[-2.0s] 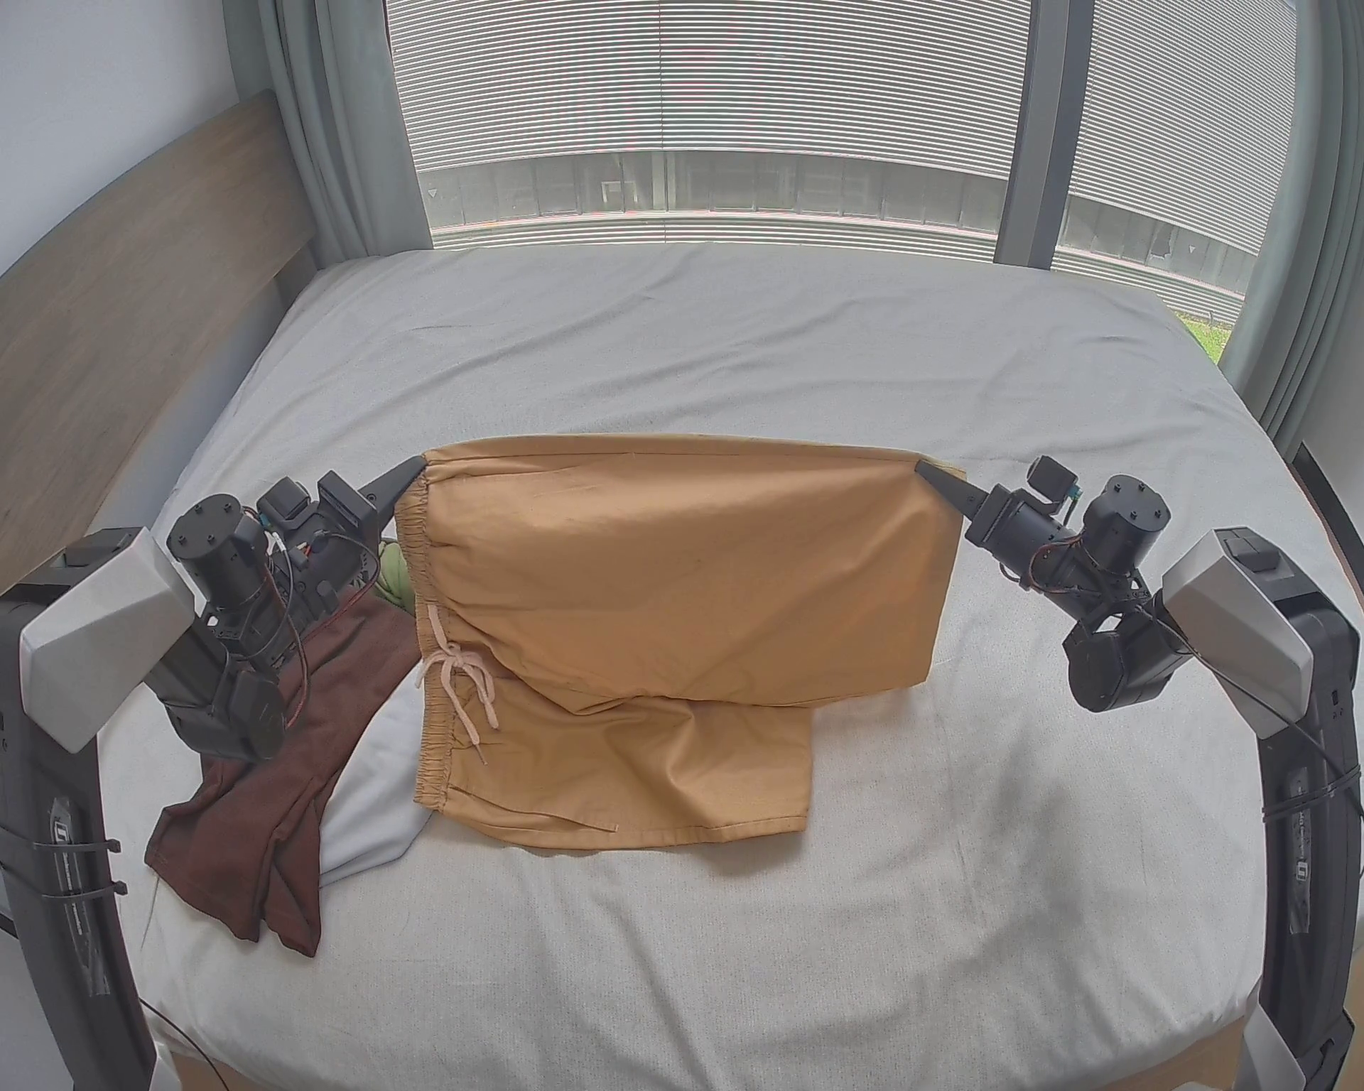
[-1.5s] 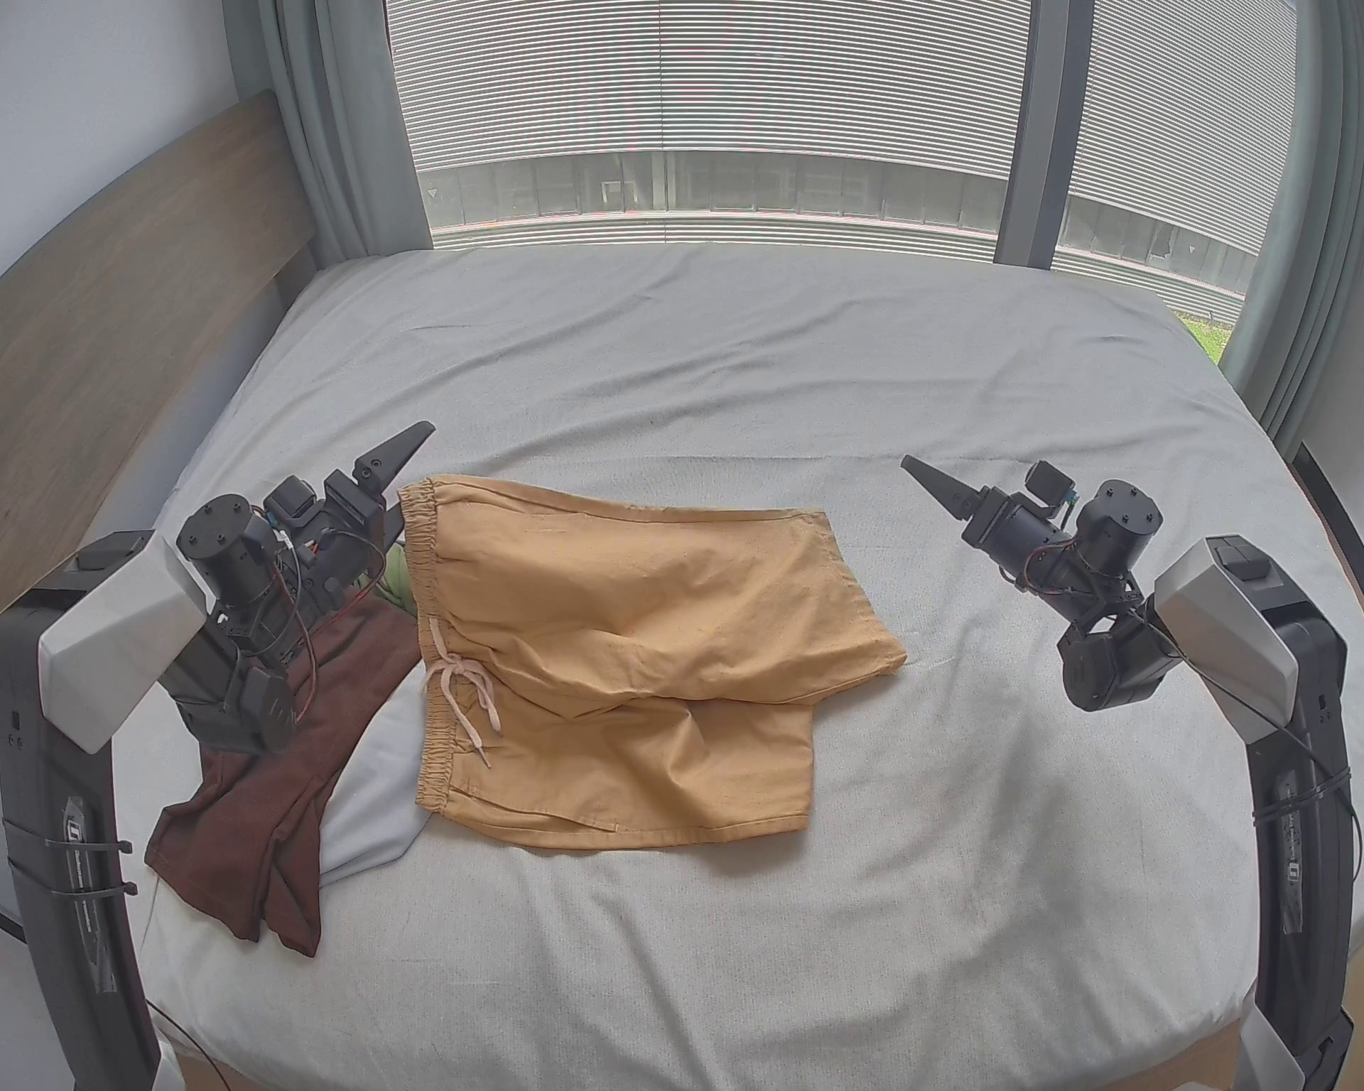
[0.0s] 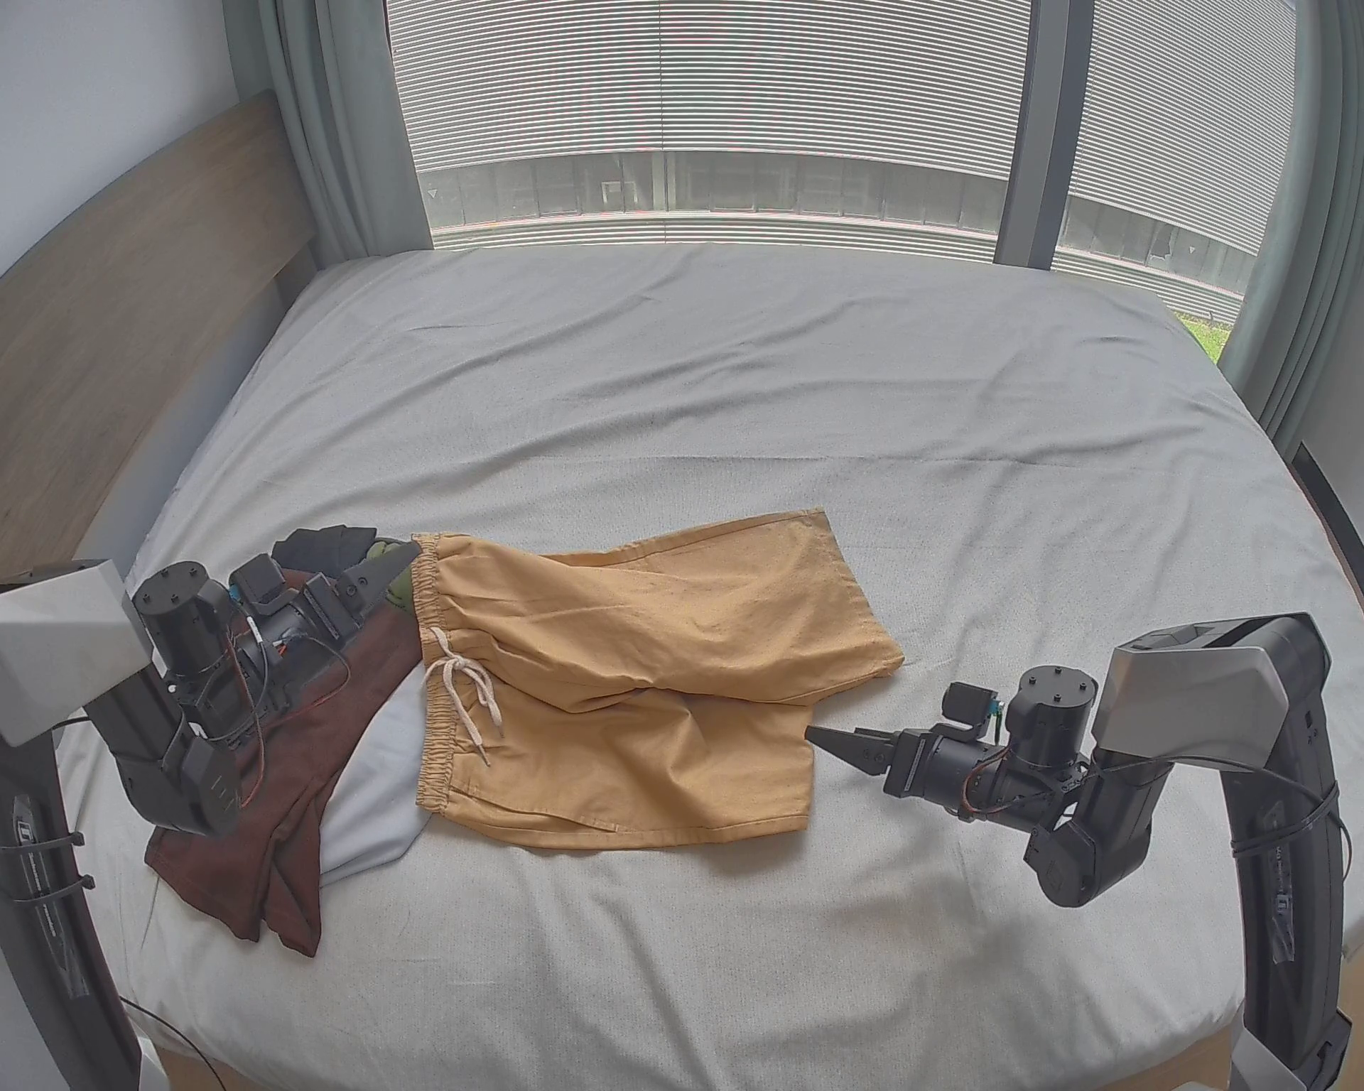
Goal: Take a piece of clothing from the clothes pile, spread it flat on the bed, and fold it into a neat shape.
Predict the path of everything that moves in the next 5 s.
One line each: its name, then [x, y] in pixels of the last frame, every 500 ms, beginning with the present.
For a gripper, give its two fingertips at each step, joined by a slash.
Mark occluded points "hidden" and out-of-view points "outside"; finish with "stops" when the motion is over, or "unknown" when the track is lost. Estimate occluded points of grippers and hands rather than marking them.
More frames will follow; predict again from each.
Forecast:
tan drawstring shorts: [639, 686] [639, 686] [639, 686] [639, 686] [644, 690] [653, 700] [656, 711] [651, 706] [648, 699] stops
robot's left gripper: [380, 587]/[413, 549] [405, 610]/[455, 598] [403, 609]/[458, 605] stops
robot's right gripper: [813, 725]/[860, 726] [785, 758]/[836, 757] [766, 773]/[818, 776] [771, 778]/[799, 781] [796, 786]/[799, 786] [824, 815]/[826, 816] [806, 862]/[809, 862] [767, 808]/[770, 808] [711, 748]/[713, 748] [667, 739]/[670, 739] [615, 775]/[671, 770]

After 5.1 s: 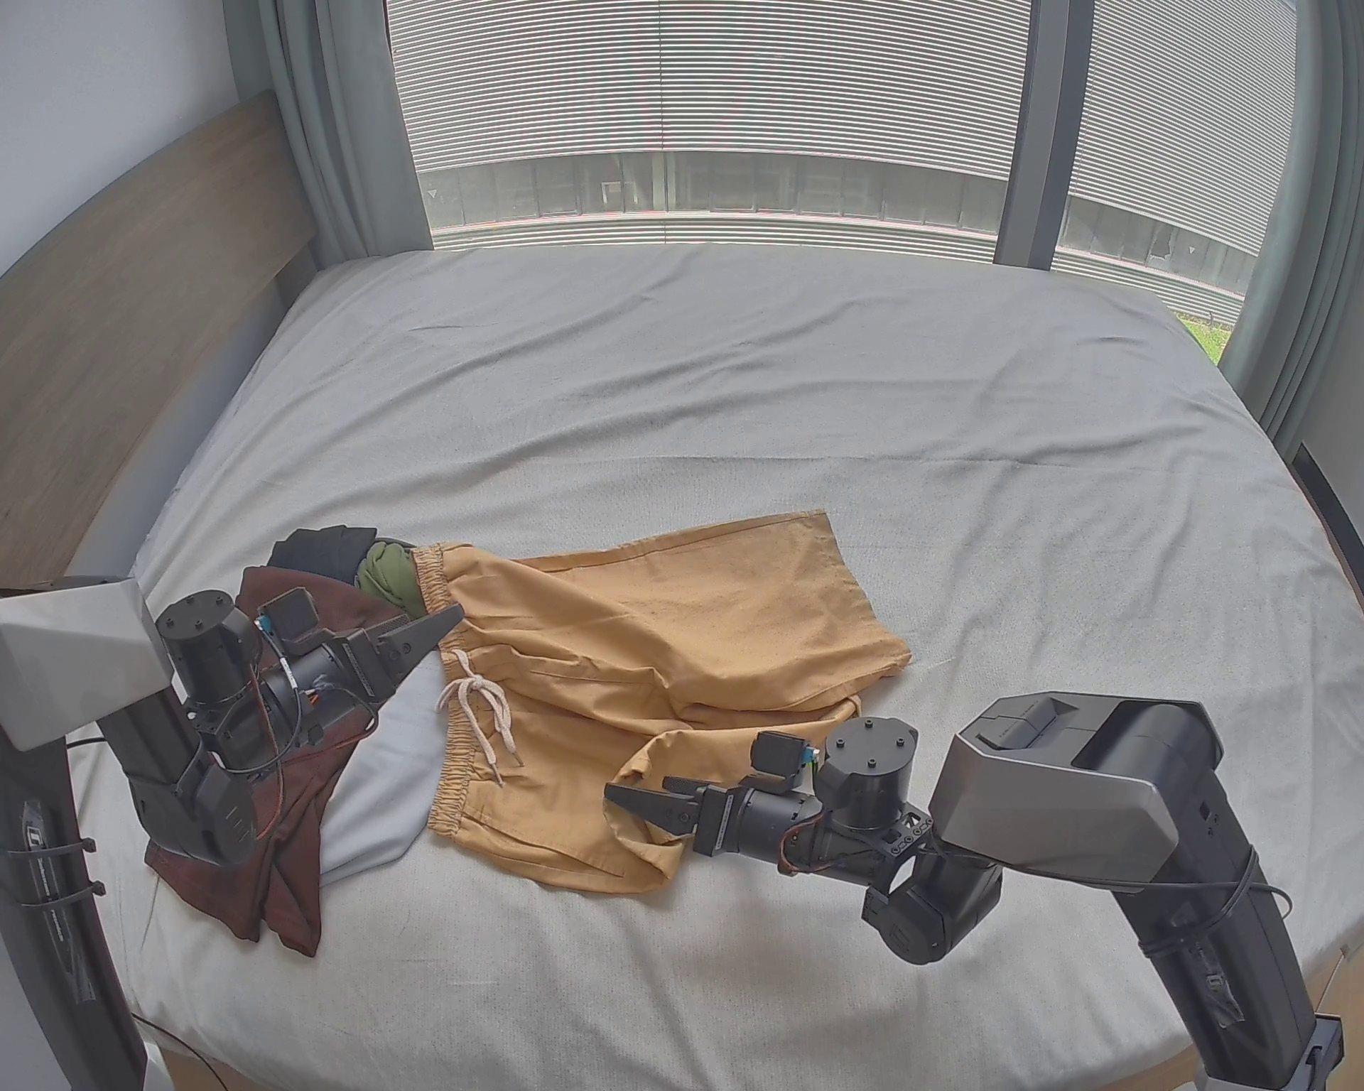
tan drawstring shorts: [646, 695] [646, 695] [646, 695] [646, 695] [646, 695] [646, 695] [646, 695] [647, 695] [656, 701] [665, 710] [674, 712]
robot's right gripper: [611, 783]/[668, 777] [670, 778]/[726, 778] [709, 814]/[766, 817] [702, 791]/[764, 801] [696, 760]/[759, 771] [716, 759]/[776, 770] [723, 736]/[781, 751] [736, 745]/[777, 756] [803, 729]/[806, 730] [884, 719]/[888, 720] [914, 732]/[917, 733]

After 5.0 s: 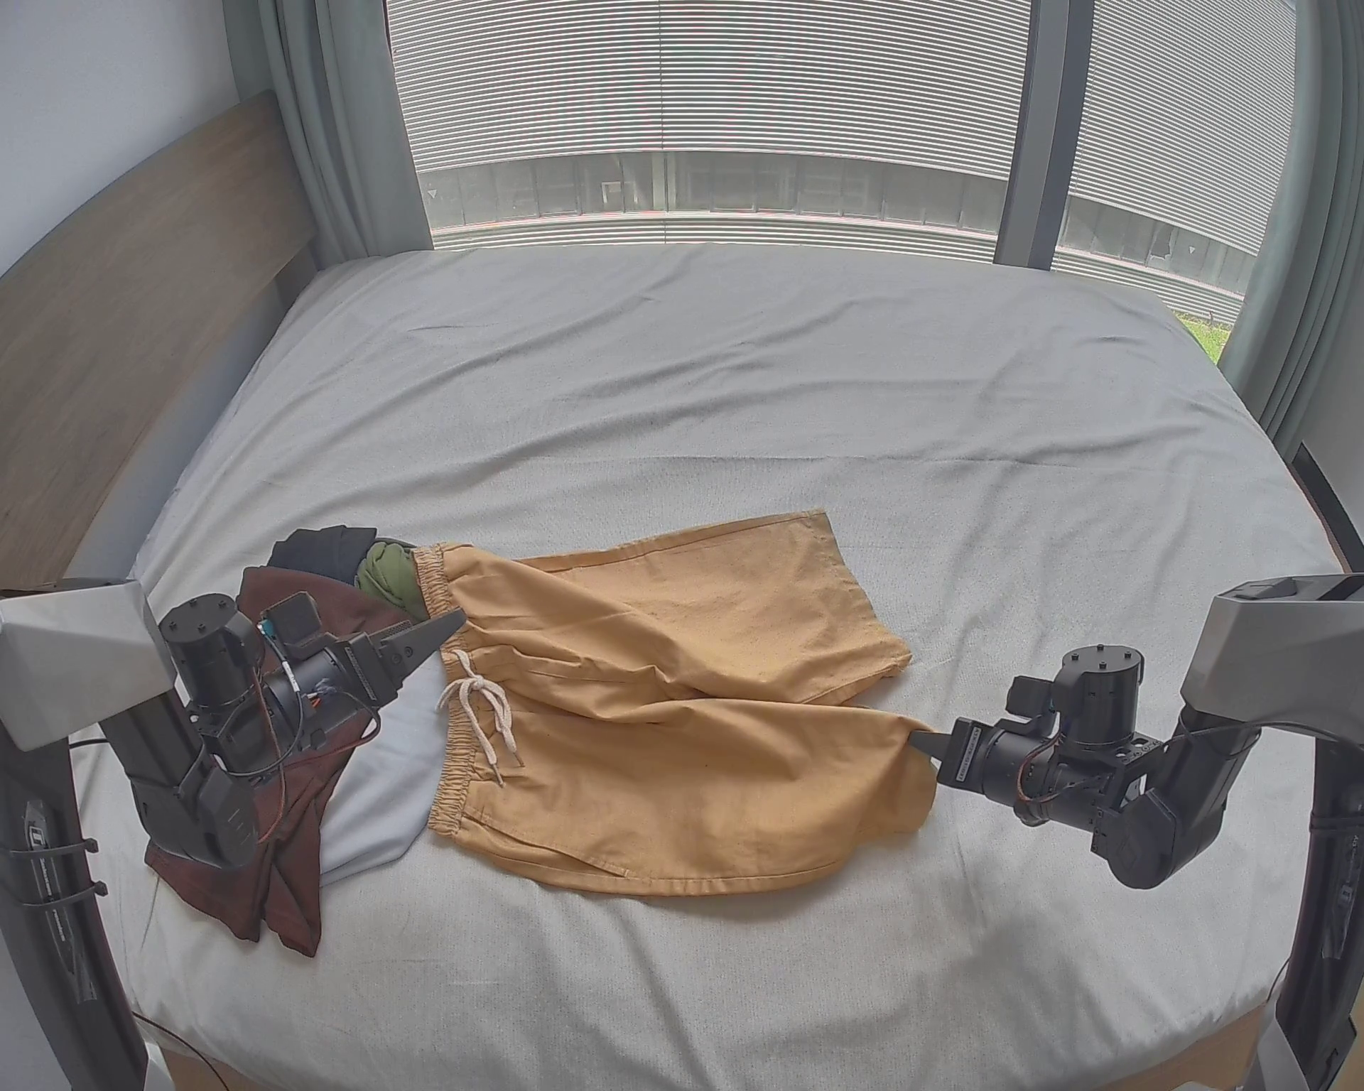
robot's right gripper: [914, 732]/[917, 733] [908, 734]/[931, 740] [879, 782]/[945, 788] [859, 812]/[921, 813] [898, 839]/[901, 840] [906, 881]/[909, 881] [897, 873]/[916, 875] [893, 775]/[949, 796] [894, 716]/[946, 743] [884, 714]/[934, 739] [908, 713]/[911, 715]

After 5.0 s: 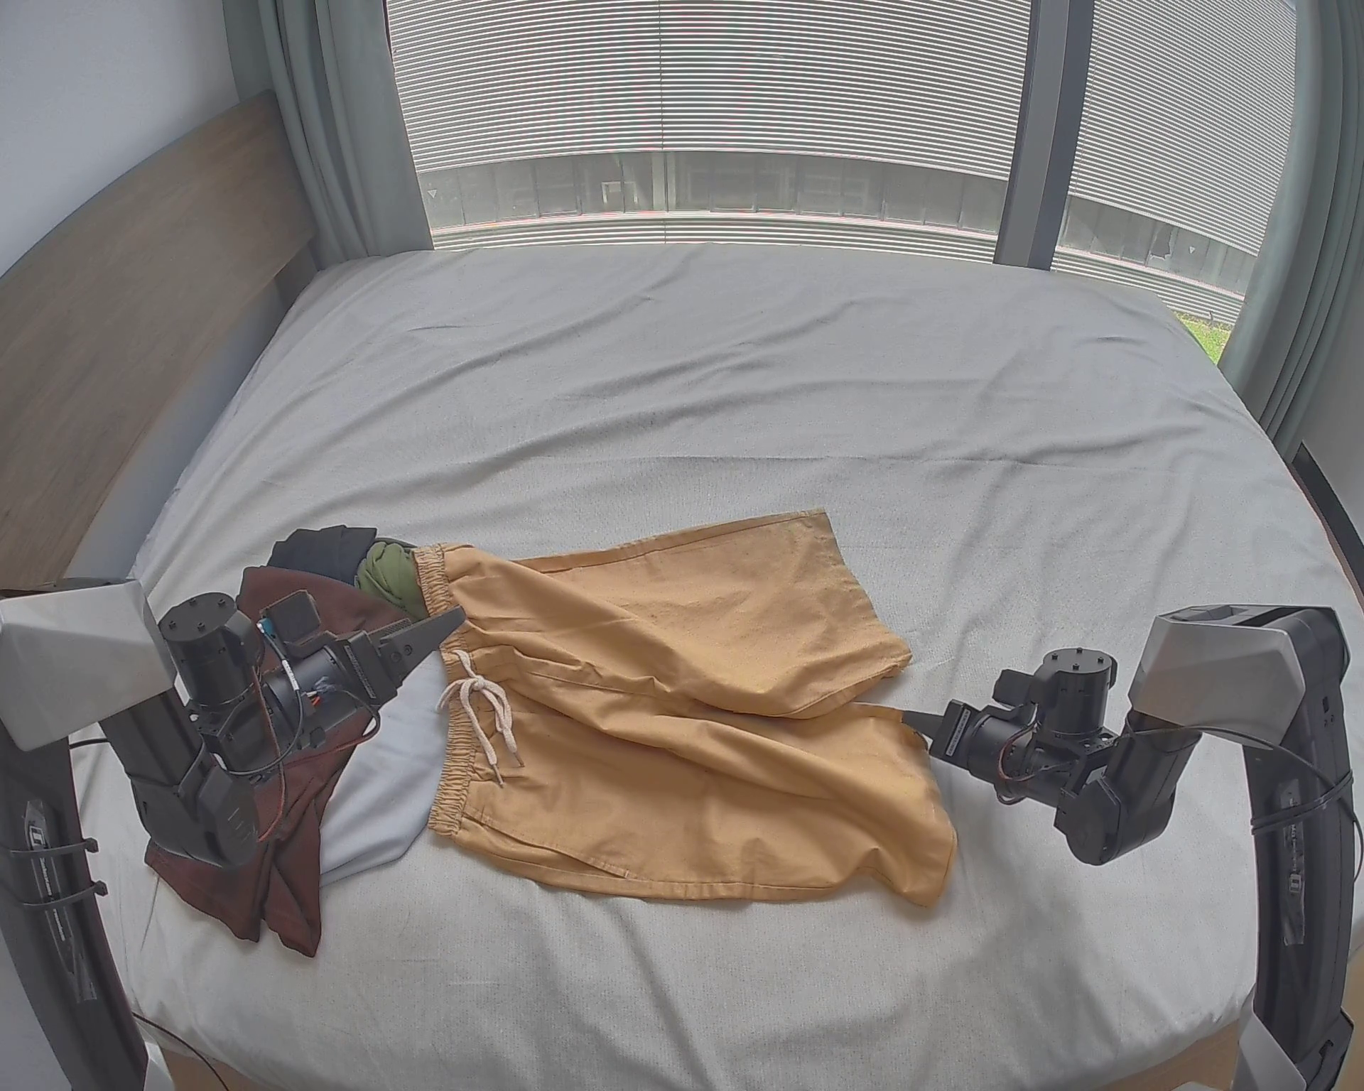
robot's left gripper: [406, 622]/[457, 613] [404, 621]/[455, 612] [404, 631]/[454, 620] [410, 670]/[455, 652] [416, 735]/[462, 709] [414, 767]/[464, 738] [418, 804]/[470, 774] [423, 812]/[477, 783] [440, 819]/[494, 790] [462, 804]/[471, 799] [460, 802]/[465, 799]
robot's right gripper: [908, 713]/[911, 715] [921, 663]/[924, 665] [924, 634]/[927, 636] [907, 626]/[958, 650] [905, 643]/[962, 658] [901, 646]/[958, 660] [902, 643]/[959, 658] [901, 644]/[958, 658] [901, 644]/[958, 658] [900, 649]/[958, 663] [904, 767]/[968, 770]

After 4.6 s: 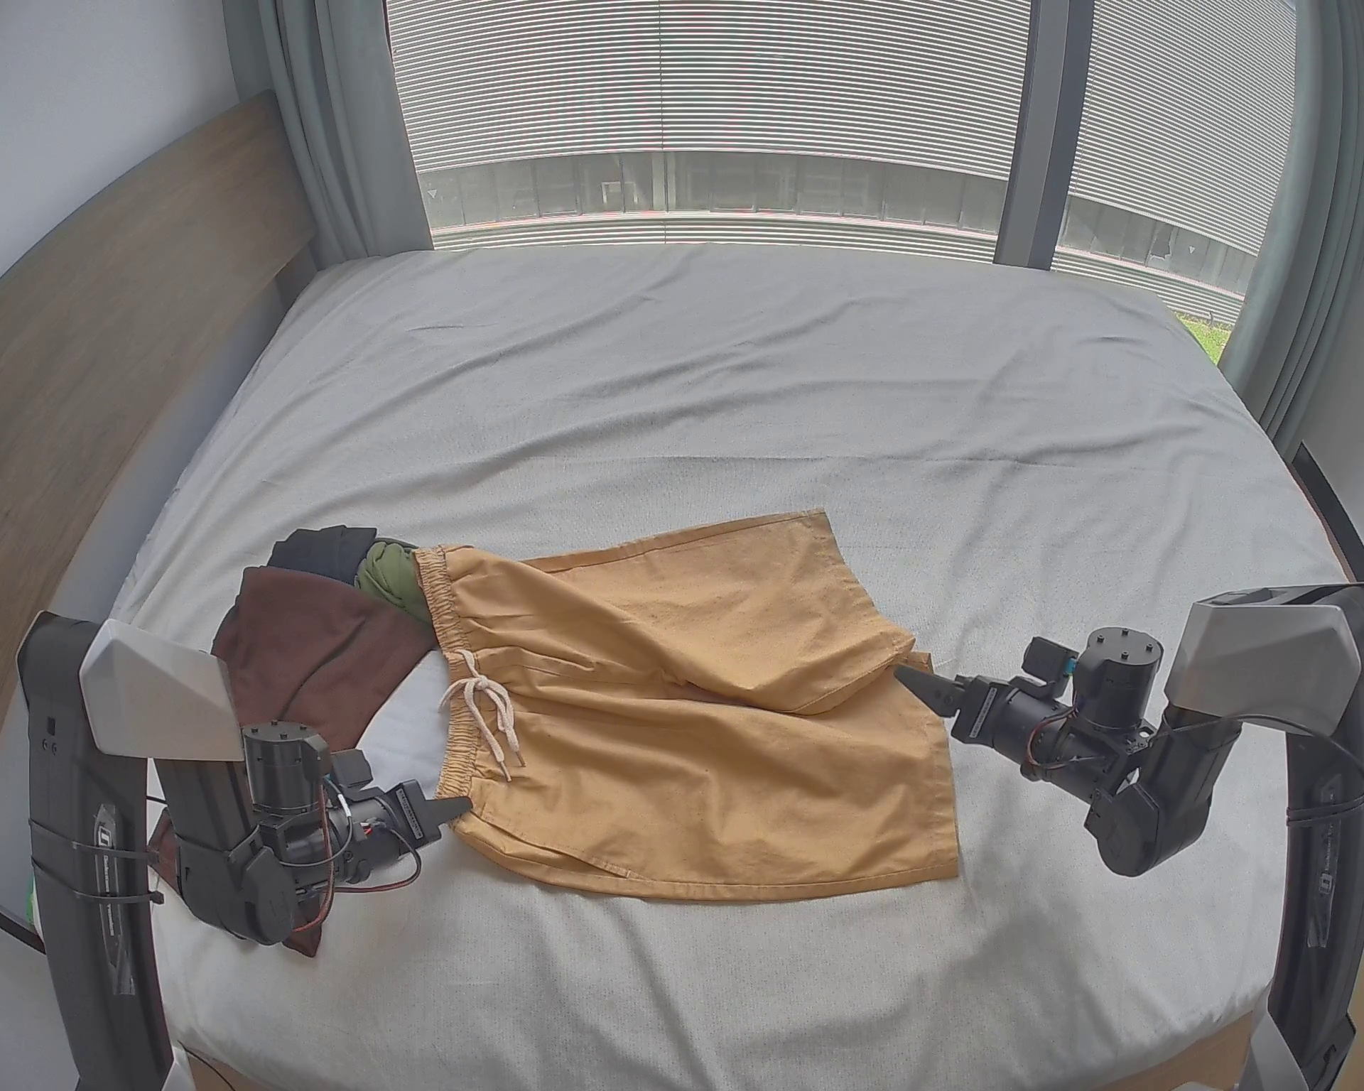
tan drawstring shorts: [684, 714] [684, 714] [684, 714] [684, 714] [684, 714] [684, 716] [682, 738] [680, 761] [677, 744] [674, 728] [671, 709]
robot's left gripper: [463, 802]/[468, 800] [460, 802]/[464, 799] [460, 803]/[464, 801] [460, 802]/[464, 800] [460, 803]/[464, 801] [458, 813]/[463, 811] [442, 854]/[446, 852] [424, 904]/[429, 903] [422, 928]/[427, 927] [421, 876]/[426, 875] [415, 812]/[419, 810]
robot's right gripper: [900, 662]/[959, 674] [908, 789]/[973, 792] [902, 836]/[968, 840] [883, 852]/[946, 864] [919, 852]/[922, 853] [921, 853]/[925, 854] [934, 883]/[938, 883] [949, 919]/[952, 918] [948, 915]/[952, 914] [950, 827]/[953, 827] [948, 738]/[952, 738]

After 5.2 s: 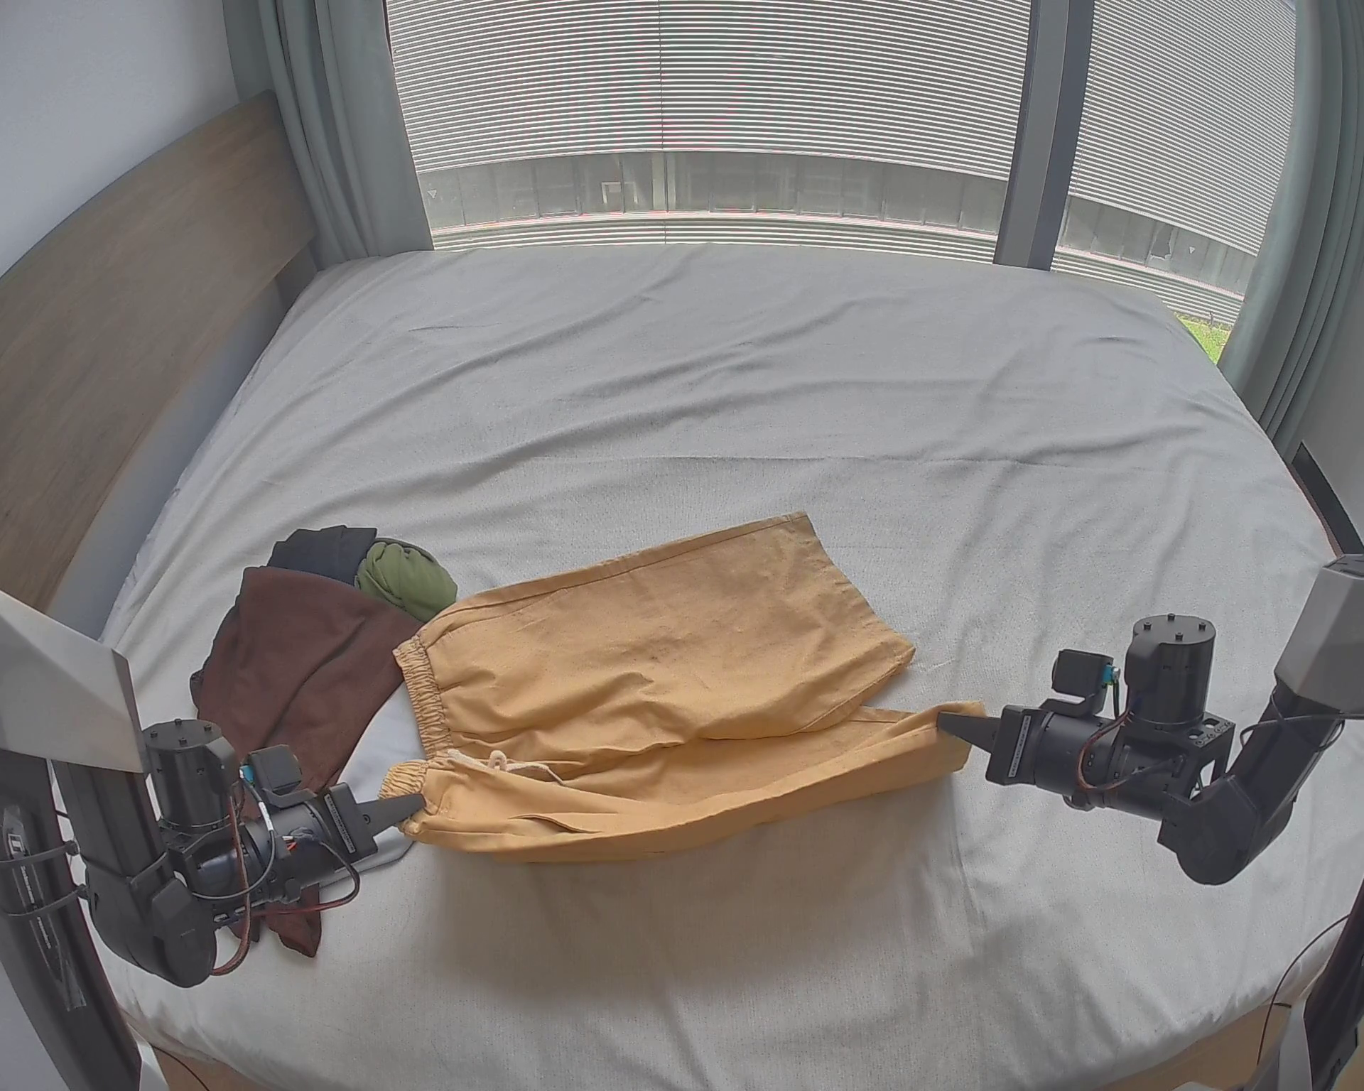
tan drawstring shorts: [669, 701] [671, 680] [671, 663] [677, 651] [679, 643] [674, 646] [669, 645] [665, 646] [661, 649] [657, 655] [650, 656]
robot's left gripper: [414, 801]/[418, 798] [409, 771]/[413, 768] [396, 723]/[400, 719] [392, 700]/[396, 696] [391, 695]/[395, 691] [392, 694]/[395, 689] [387, 668]/[390, 663] [390, 651]/[393, 646] [393, 655]/[396, 650] [378, 677]/[412, 625] [364, 669]/[400, 612]
robot's right gripper: [943, 715]/[947, 715] [940, 642]/[944, 643] [931, 563]/[935, 564] [920, 512]/[924, 514] [903, 480]/[906, 482] [896, 496]/[900, 498] [871, 487]/[875, 489] [853, 495]/[857, 496] [841, 498]/[845, 499] [828, 483]/[855, 492] [820, 522]/[883, 543]

